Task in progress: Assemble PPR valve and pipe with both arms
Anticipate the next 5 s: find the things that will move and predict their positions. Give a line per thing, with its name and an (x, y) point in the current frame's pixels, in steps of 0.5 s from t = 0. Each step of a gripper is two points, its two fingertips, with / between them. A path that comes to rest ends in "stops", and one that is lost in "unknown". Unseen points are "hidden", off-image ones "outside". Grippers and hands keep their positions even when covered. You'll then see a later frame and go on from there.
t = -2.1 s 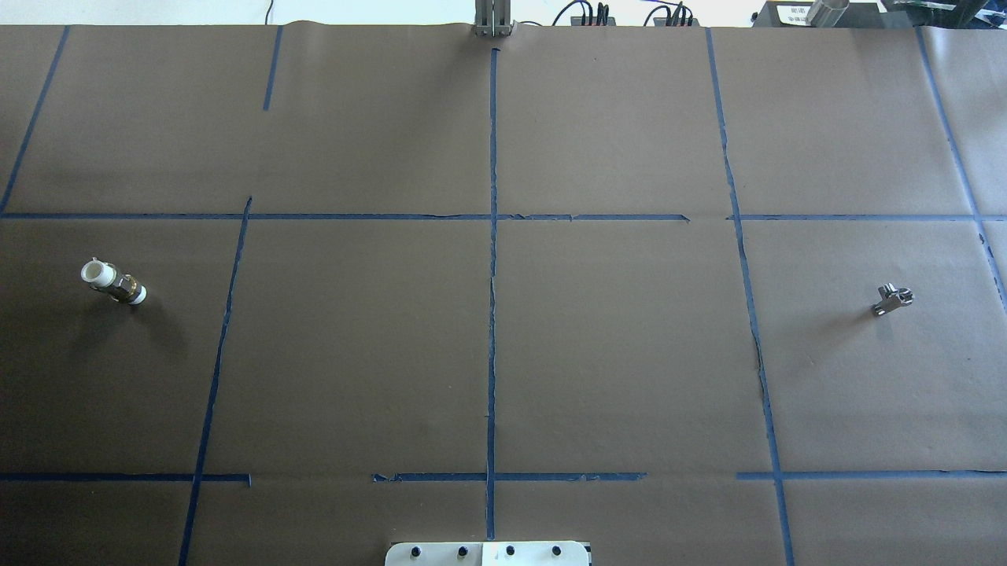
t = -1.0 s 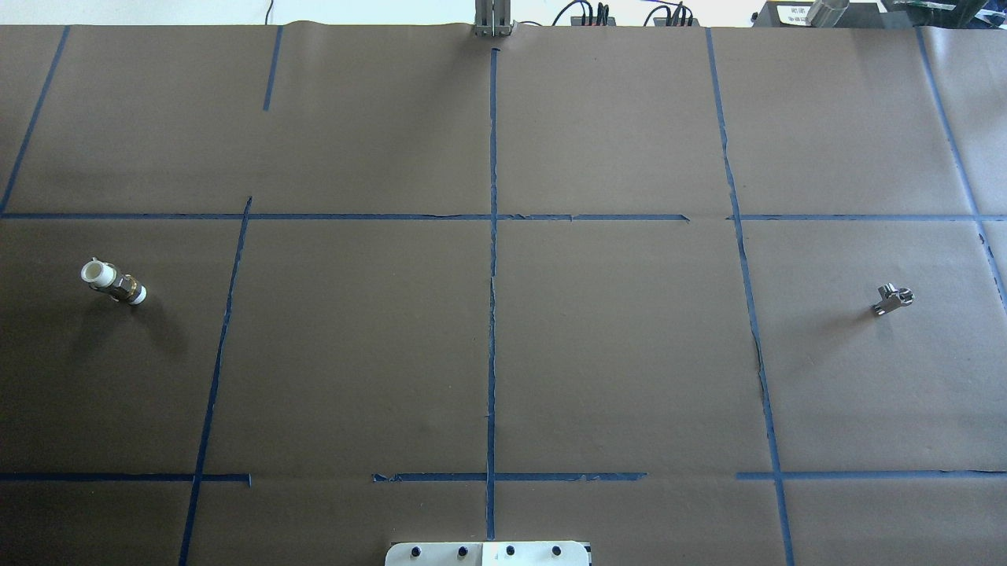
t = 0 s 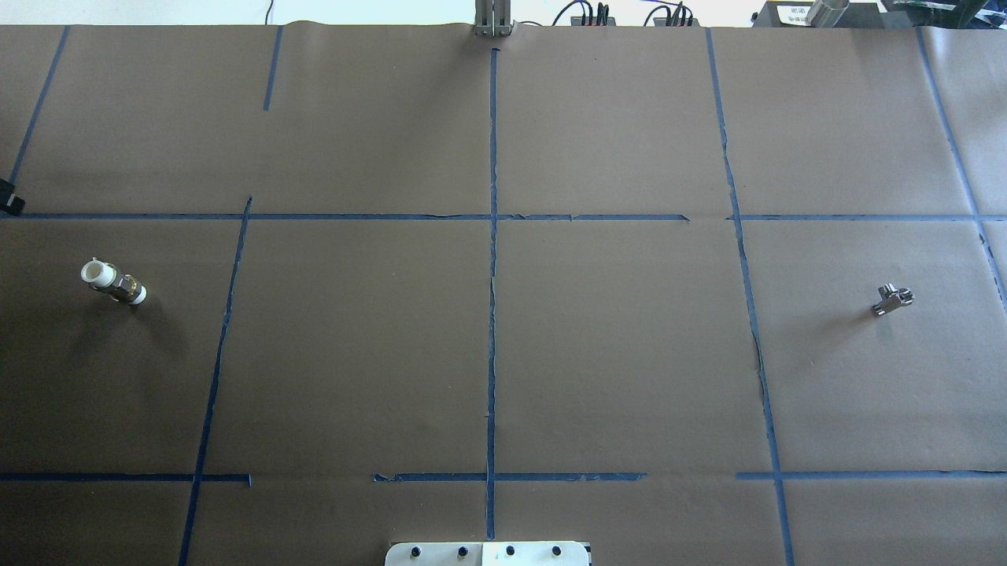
white and brass PPR valve: (115, 283) (115, 283) (115, 283) (115, 283) (115, 283) (117, 281) (124, 276) (194, 274) (327, 279) (460, 283) (496, 289)
robot's left gripper: outside/(14, 209) (24, 241)/(86, 246) (55, 269)/(116, 272) (60, 273)/(121, 275) (67, 279)/(123, 282) (90, 281)/(116, 282) (97, 275)/(120, 276) (160, 249)/(183, 247) (329, 269)/(354, 266) (466, 278)/(490, 273) (485, 291)/(509, 286)

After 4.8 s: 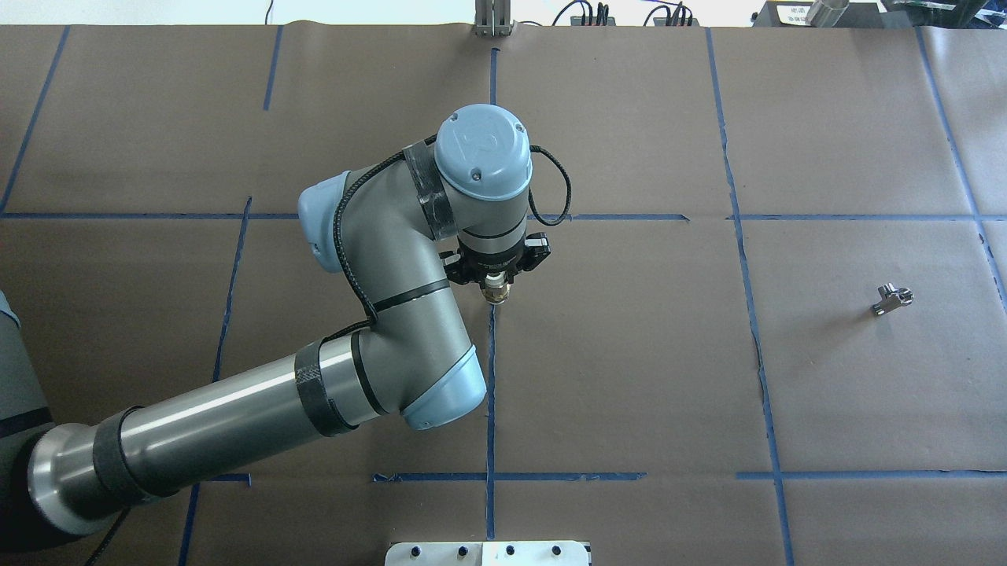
robot's left gripper: (484, 286)/(508, 281) (485, 295)/(509, 291) (476, 299)/(506, 293) (462, 294)/(522, 282) (355, 266)/(421, 268) (105, 184)/(165, 208) outside outside stops
robot's right gripper: outside outside outside outside outside outside outside (949, 223)/(1005, 220) (887, 265)/(944, 264) (875, 292)/(934, 290) (879, 301)/(936, 298)

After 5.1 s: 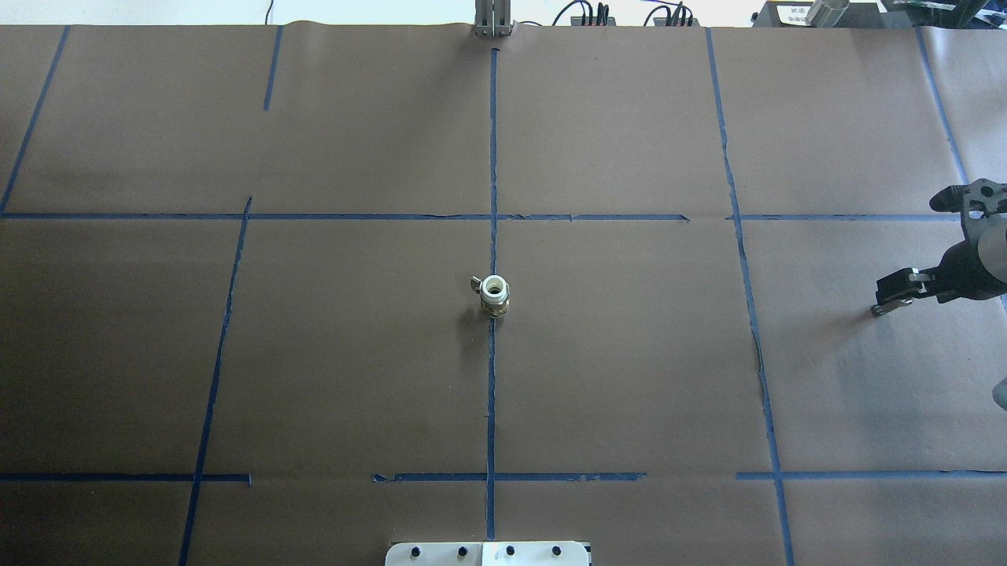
small chrome pipe fitting: (892, 300) (892, 300) (892, 300) (892, 300) (875, 285) (802, 235) (720, 201) (618, 231) (533, 266) (502, 271) (496, 277)
robot's right gripper: (878, 301)/(933, 298) (872, 300)/(925, 297) (867, 302)/(919, 299) (882, 304)/(901, 303) (872, 297)/(891, 296) (784, 231)/(804, 234) (668, 198)/(689, 206) (581, 242)/(601, 252) (527, 266)/(546, 278) (493, 258)/(511, 270) (490, 272)/(508, 284)

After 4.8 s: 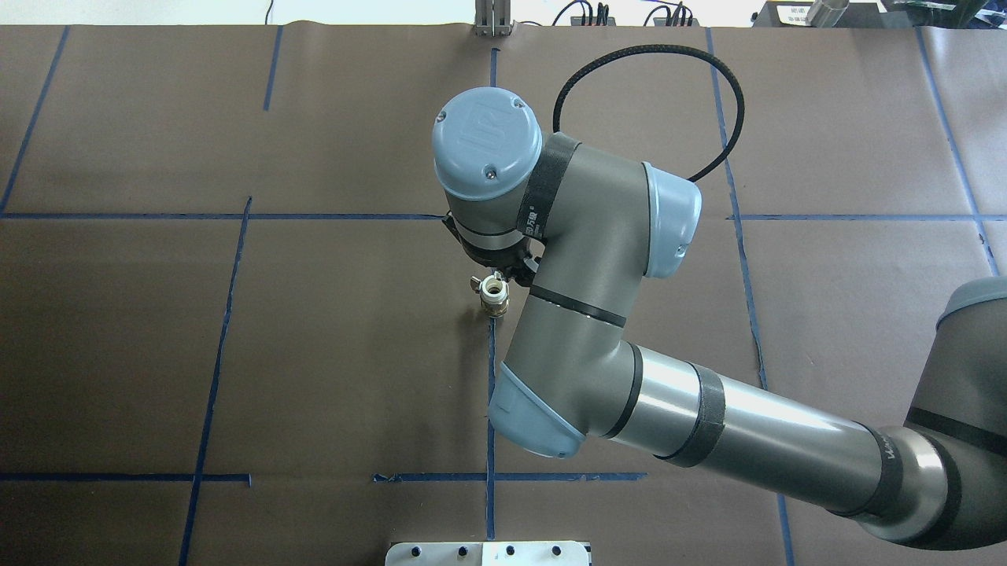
robot's right gripper: (491, 265)/(508, 277) (489, 277)/(506, 288) (484, 274)/(502, 285) (484, 274)/(501, 285) (486, 279)/(503, 290) (486, 283)/(504, 294) (470, 266)/(523, 292) (522, 206)/(585, 223) (708, 144)/(773, 143) (921, 167)/(986, 153) outside

